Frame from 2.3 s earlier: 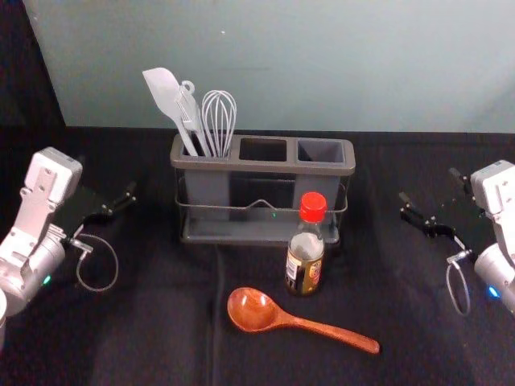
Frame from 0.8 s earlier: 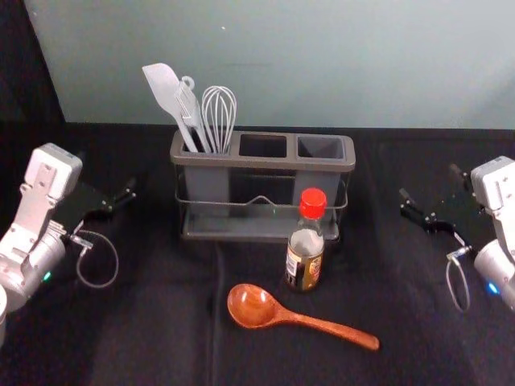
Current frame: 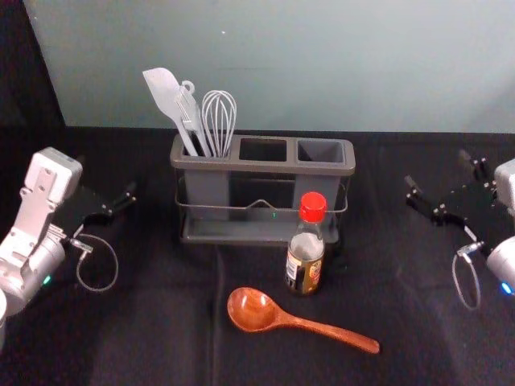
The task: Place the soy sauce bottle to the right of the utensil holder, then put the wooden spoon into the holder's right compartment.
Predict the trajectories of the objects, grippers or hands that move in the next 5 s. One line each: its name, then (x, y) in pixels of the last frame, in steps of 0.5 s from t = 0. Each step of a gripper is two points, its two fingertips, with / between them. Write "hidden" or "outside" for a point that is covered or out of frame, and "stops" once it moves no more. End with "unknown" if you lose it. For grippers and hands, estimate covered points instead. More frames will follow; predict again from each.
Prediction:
robot's right gripper: (409, 180)/(459, 155) (420, 193)/(472, 167) (414, 223)/(460, 191) (388, 251)/(423, 212) (364, 257)/(393, 216) (332, 253)/(360, 210) (307, 239)/(334, 197) (295, 230)/(323, 190) (285, 223)/(313, 184) (282, 222)/(309, 182) (285, 215)/(305, 187)

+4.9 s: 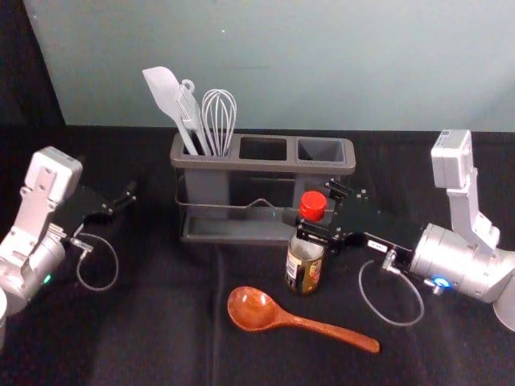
soy sauce bottle with red cap: (306, 244) (309, 239) (321, 237) (371, 236) (410, 214) (396, 188) (380, 180) (375, 179) (375, 179) (374, 181) (373, 187)
robot's right gripper: (284, 216)/(306, 186) (290, 209)/(301, 194) (297, 207)/(309, 191) (362, 202)/(376, 188) (404, 172)/(419, 161) (384, 147)/(399, 137) (368, 141)/(382, 131) (364, 144)/(378, 133) (364, 146)/(379, 136) (363, 149)/(378, 138) (363, 150)/(377, 140)

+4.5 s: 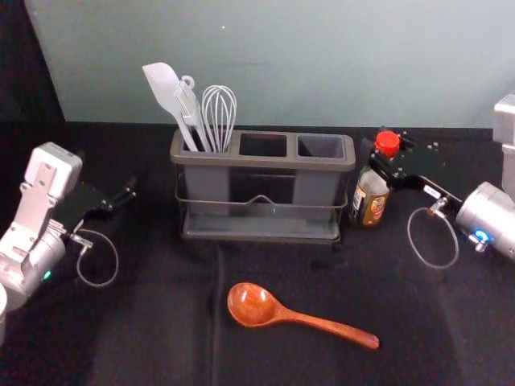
robot's right gripper: (363, 149)/(378, 138) (363, 150)/(377, 140) (355, 155)/(385, 134) (353, 158)/(388, 132) (358, 152)/(395, 125) (362, 138)/(401, 107) (347, 148)/(384, 107) (300, 206)/(327, 158) (255, 265)/(276, 222) (244, 312)/(260, 265) (244, 335)/(255, 287)

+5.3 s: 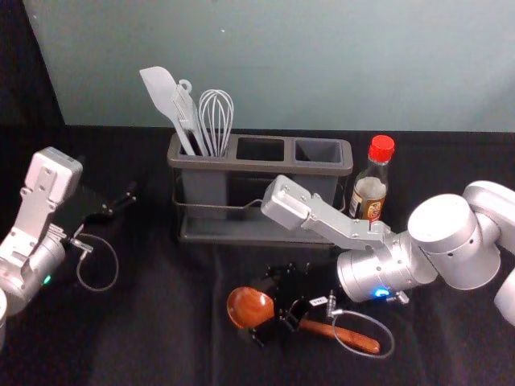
wooden spoon: (295, 319) (295, 319) (295, 319) (295, 319) (294, 317) (292, 313) (291, 308) (288, 247) (298, 168) (300, 121) (294, 96)
robot's right gripper: (243, 336)/(254, 288) (241, 336)/(251, 287) (242, 332)/(252, 283) (241, 335)/(251, 286) (239, 335)/(249, 286) (239, 333)/(249, 287) (239, 328)/(247, 287) (226, 248)/(242, 202) (255, 142)/(284, 96) (268, 75)/(300, 35) (261, 31)/outside

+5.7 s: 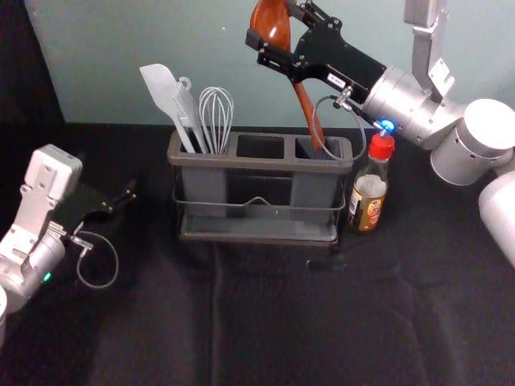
wooden spoon: (287, 60) (294, 73) (300, 86) (307, 99) (313, 122) (317, 139) (319, 147) (319, 150) (318, 153) (315, 154) (309, 152)
robot's right gripper: (248, 39)/(279, 8) (246, 54)/(275, 24) (262, 64)/(292, 34) (278, 72)/(309, 41) (288, 98)/(316, 67) (296, 113)/(324, 82) (297, 123)/(324, 93) (297, 128)/(324, 99) (296, 130)/(323, 101) (295, 133)/(327, 98) (294, 131)/(326, 96)

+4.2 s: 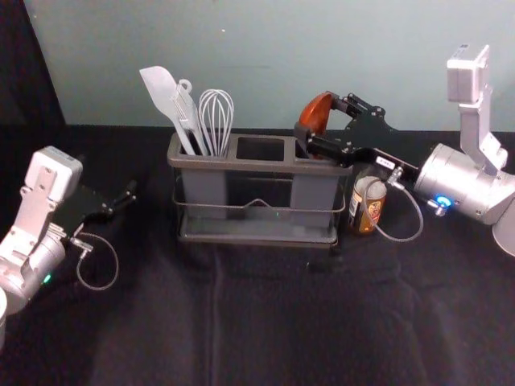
wooden spoon: (318, 154) (312, 153) (307, 151) stops
robot's right gripper: (296, 130)/(323, 101) (295, 133)/(327, 98) (296, 127)/(331, 91) (322, 142)/(365, 108) (383, 179)/(437, 152) (408, 204)/(462, 185) (396, 224)/(444, 209) (388, 227)/(436, 211) stops

